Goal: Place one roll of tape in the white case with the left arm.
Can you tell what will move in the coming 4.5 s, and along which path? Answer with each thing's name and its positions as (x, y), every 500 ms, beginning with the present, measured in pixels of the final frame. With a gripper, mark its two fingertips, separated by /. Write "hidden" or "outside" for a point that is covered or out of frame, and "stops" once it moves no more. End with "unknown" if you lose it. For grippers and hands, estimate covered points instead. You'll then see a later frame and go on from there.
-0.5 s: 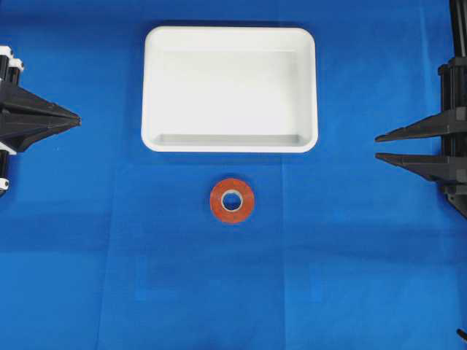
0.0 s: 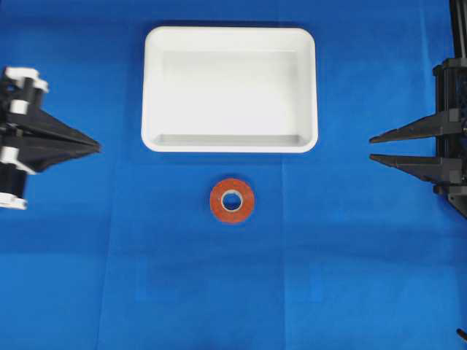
orange tape roll: (232, 201) (232, 201) (232, 201) (232, 201) (232, 201) (229, 159) (226, 117) (224, 95) stops
left gripper: (100, 146)/(100, 149) (161, 169)/(160, 190) (223, 192)/(221, 231) (233, 201)/(231, 233) (232, 206)/(231, 225) (232, 164)/(231, 183) (231, 121)/(232, 140) (229, 100)/(231, 117) (224, 97)/(232, 125) (211, 93)/(216, 128)
right gripper: (369, 141)/(369, 157) (364, 141)/(364, 157) (358, 142)/(358, 157) (356, 143)/(356, 158) (354, 144)/(354, 160) (353, 145)/(353, 160) (352, 145)/(352, 160) (350, 146)/(350, 161) stops

